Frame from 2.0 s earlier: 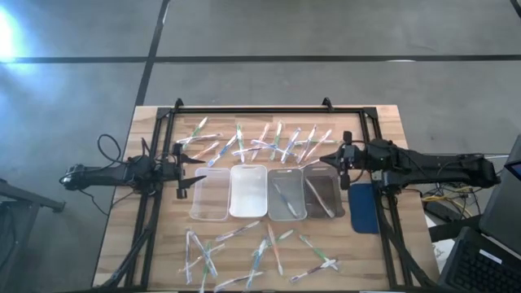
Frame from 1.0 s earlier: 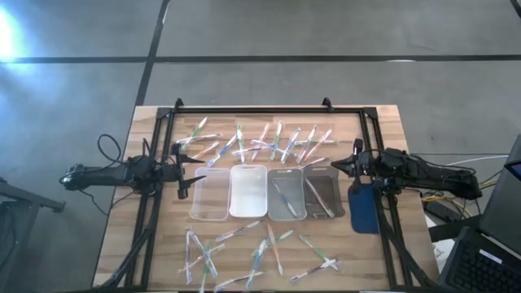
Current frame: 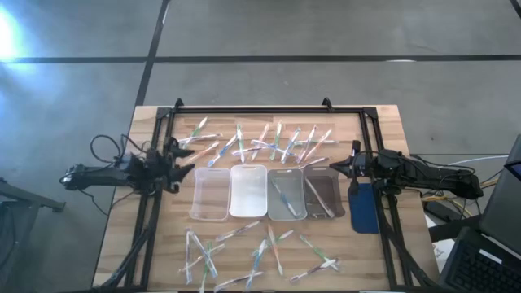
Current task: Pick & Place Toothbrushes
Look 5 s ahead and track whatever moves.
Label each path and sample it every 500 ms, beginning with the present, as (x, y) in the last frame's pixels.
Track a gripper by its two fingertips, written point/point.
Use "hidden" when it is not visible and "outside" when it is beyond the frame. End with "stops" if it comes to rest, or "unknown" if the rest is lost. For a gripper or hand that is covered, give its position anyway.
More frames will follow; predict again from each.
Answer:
robot's left gripper: (198, 152)/(199, 165) (189, 132)/(195, 142) (198, 131)/(205, 141) (207, 124)/(215, 135) (200, 110)/(209, 119) (202, 114)/(208, 125) (201, 125)/(205, 135) (200, 127)/(203, 137) (200, 131)/(203, 141) (202, 132)/(204, 141) (203, 134)/(204, 139)

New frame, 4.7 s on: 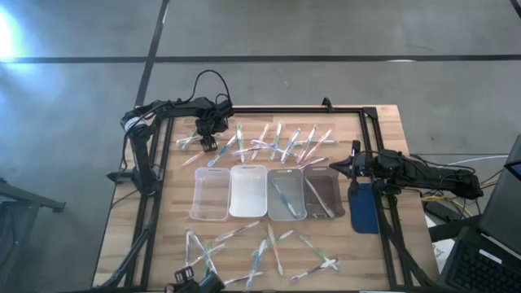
purple wrapped toothbrush: (199, 138) (199, 138) (198, 136) (200, 134) (208, 132) (217, 131) hidden (240, 151) (251, 169) (250, 182) (249, 189)
robot's left gripper: (203, 133)/(204, 141) (204, 135)/(205, 138) (204, 134)/(204, 135) (203, 128)/(204, 129) (222, 123)/(222, 124) (219, 125)/(217, 125) (227, 132)/(226, 133) (242, 158)/(241, 158) (250, 178)/(249, 178) (250, 190)/(248, 189) (249, 194)/(247, 193)

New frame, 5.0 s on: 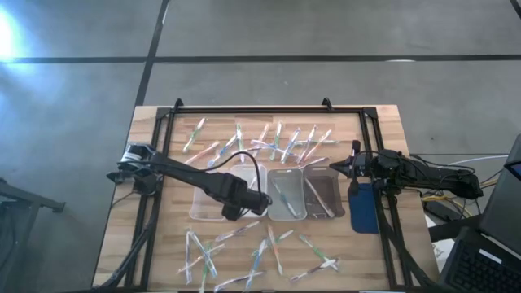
robot's left gripper: (249, 194)/(247, 193) (247, 198)/(246, 197) (247, 201)/(245, 200) (248, 202)/(245, 200) (249, 199)/(245, 197) (251, 185)/(246, 184) (248, 167)/(244, 170) (233, 137)/(232, 141) (215, 126)/(215, 130) (196, 110)/(199, 113) (191, 107)/(197, 111)

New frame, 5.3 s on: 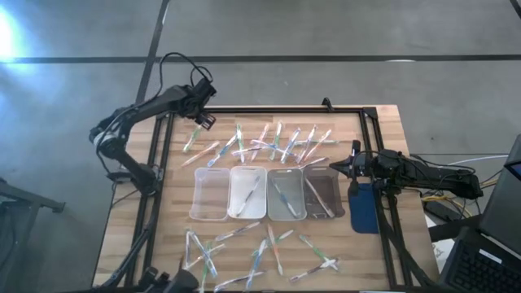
green wrapped toothbrush: (195, 135) (195, 135) (195, 135) (195, 135) (195, 135) (195, 135) (195, 135) (195, 134) (195, 133) (198, 130) (208, 124)
robot's left gripper: (192, 111)/(198, 116) (189, 119)/(196, 124) (190, 123)/(196, 127) (190, 124)/(196, 129) (191, 125)/(197, 129) (192, 124)/(199, 128) (192, 127)/(198, 131) (192, 132)/(197, 135) (195, 133)/(196, 133) (194, 128)/(195, 129) (208, 120)/(209, 121)

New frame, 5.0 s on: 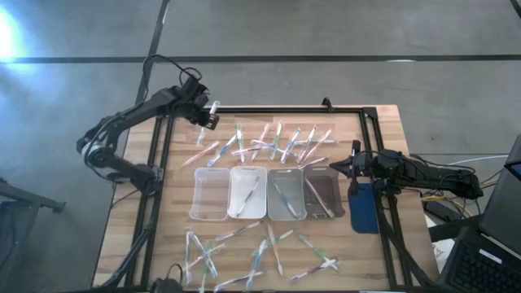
green wrapped toothbrush: (208, 124) (217, 142) (226, 160) (215, 179) (211, 184) (210, 189) (212, 193) (212, 195) stops
robot's left gripper: (208, 120)/(209, 121) (222, 132)/(223, 133) (228, 156)/(229, 157) (217, 175)/(218, 175) (211, 178)/(212, 179) (213, 183)/(214, 184) (214, 189)/(215, 190) (214, 191)/(215, 192) (213, 190)/(216, 193) (212, 189)/(218, 195) (213, 177)/(219, 182)

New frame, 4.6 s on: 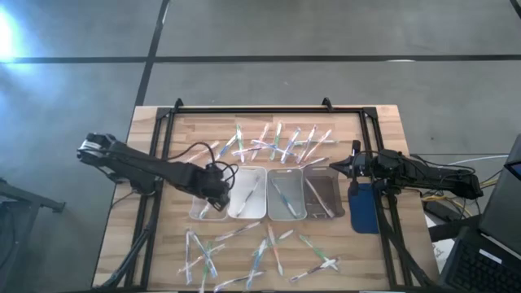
robot's left gripper: (212, 189)/(218, 194) (215, 170)/(220, 175) (236, 145)/(240, 153) (235, 125)/(239, 133) (231, 115)/(233, 122) (225, 109)/(228, 116) (219, 113)/(222, 119) stops
robot's right gripper: (329, 166)/(329, 166) (329, 166)/(329, 166) (329, 166)/(329, 166) (329, 164)/(329, 164) (333, 155)/(333, 155) (338, 141)/(338, 141) (331, 129)/(331, 129) (317, 123)/(317, 123) (304, 133)/(304, 133) (282, 170)/(282, 170) (273, 200)/(273, 200)

